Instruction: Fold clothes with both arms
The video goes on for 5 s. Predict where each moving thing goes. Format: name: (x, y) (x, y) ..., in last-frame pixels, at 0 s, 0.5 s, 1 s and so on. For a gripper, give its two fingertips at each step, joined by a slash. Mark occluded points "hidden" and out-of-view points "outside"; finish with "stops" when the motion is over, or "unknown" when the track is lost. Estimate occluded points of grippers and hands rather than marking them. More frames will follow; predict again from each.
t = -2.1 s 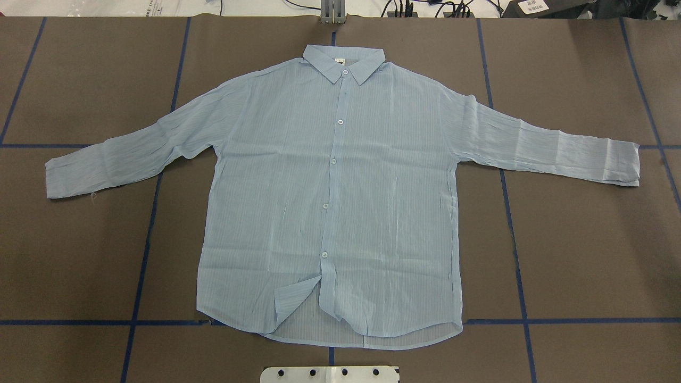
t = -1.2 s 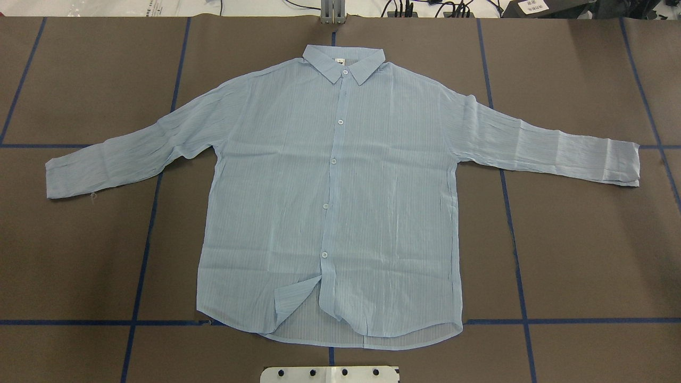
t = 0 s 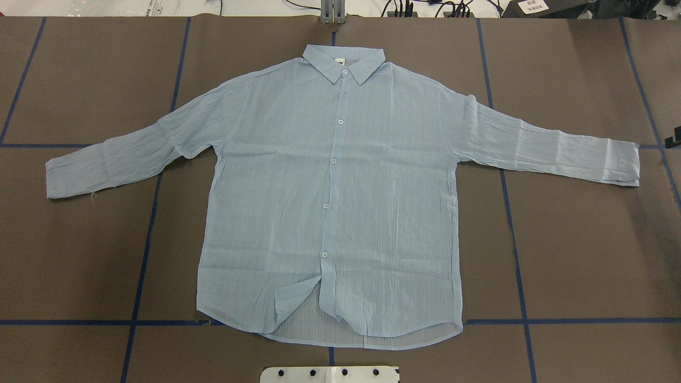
light blue button-up shirt: (336, 191) (336, 191) (336, 191) (336, 191) (336, 191) (336, 191) (336, 191) (336, 191) (336, 190) (330, 191) (322, 193)
robot's right gripper: (653, 148)/outside (625, 155)/(660, 156) (618, 162)/(651, 163) (618, 162)/(645, 162) (620, 162)/(642, 163) (622, 164)/(644, 164) (626, 164)/(640, 164) (633, 154)/(634, 154) (616, 125)/(616, 125) (539, 65)/(540, 65) (425, 47)/(425, 47)

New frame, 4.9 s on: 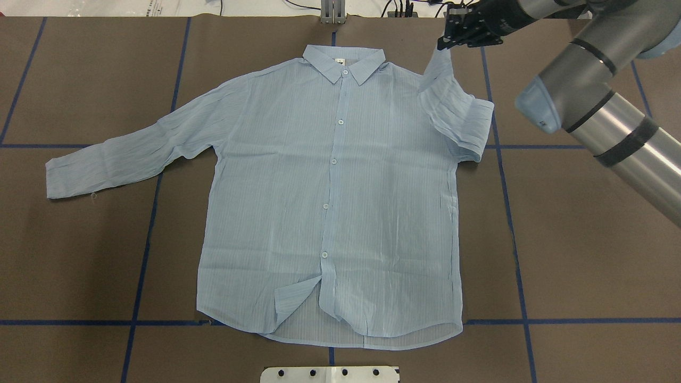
robot's left gripper: outside outside outside outside outside outside outside/(7, 137) (17, 174)/(52, 163) (27, 184)/(59, 175) (30, 185)/(59, 177) (34, 187)/(63, 179)
robot's right gripper: (437, 46)/(438, 46) (336, 67)/(336, 67) (304, 97)/(305, 97) (255, 94)/(267, 94) (235, 92)/(275, 92) (277, 94)/(317, 91) (352, 88)/(393, 82) (411, 88)/(452, 80) (423, 93)/(464, 84) stops

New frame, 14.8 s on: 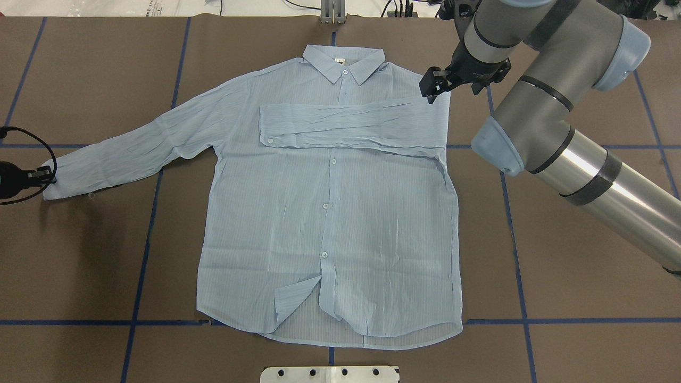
light blue button-up shirt: (313, 197) (313, 197) (313, 197) (316, 197) (323, 197) (330, 199) stops
robot's left gripper: (38, 182)/(52, 179) (40, 182)/(50, 179) (48, 177)/(48, 177) (89, 142)/(89, 142) (184, 88)/(184, 88) (276, 35)/(277, 35) (325, 48)/(325, 48) (362, 109)/(363, 109) (396, 140)/(412, 128) (378, 137)/(412, 113) (314, 156)/(352, 138)
robot's right gripper: (431, 100)/(472, 91) (431, 100)/(472, 92) (433, 101)/(474, 93) (449, 106)/(491, 99) (487, 119)/(529, 112) (532, 125)/(573, 117) (544, 126)/(585, 118) (544, 126)/(584, 118) (538, 122)/(579, 114) (531, 117)/(572, 110) (493, 140)/(533, 138)

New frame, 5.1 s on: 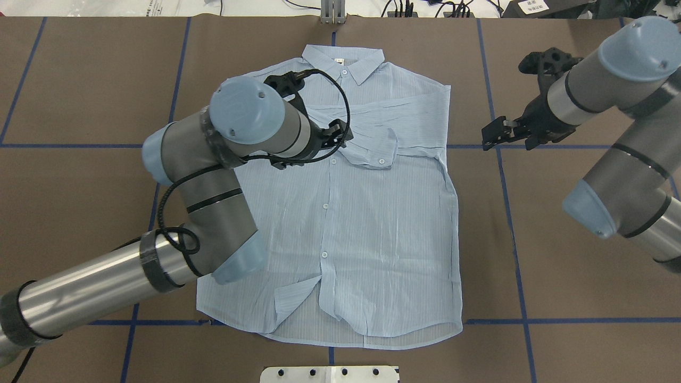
robot's left gripper: (302, 160)/(340, 144) (243, 181)/(284, 173) (230, 191)/(273, 183) (228, 194)/(273, 187) (229, 194)/(274, 187) (228, 195)/(273, 187) (227, 194)/(272, 187) (227, 194)/(272, 187) (217, 201)/(260, 194) (189, 264)/(232, 257) (187, 284)/(227, 276)
robot's right gripper: (484, 148)/(524, 147) (438, 207)/(478, 209) (448, 255)/(489, 256) (450, 289)/(491, 289) (446, 306)/(486, 305) (446, 315)/(477, 313) (451, 316)/(468, 316) (457, 316)/(458, 316) (453, 315)/(453, 315) (443, 310)/(443, 310) (441, 307)/(441, 307)

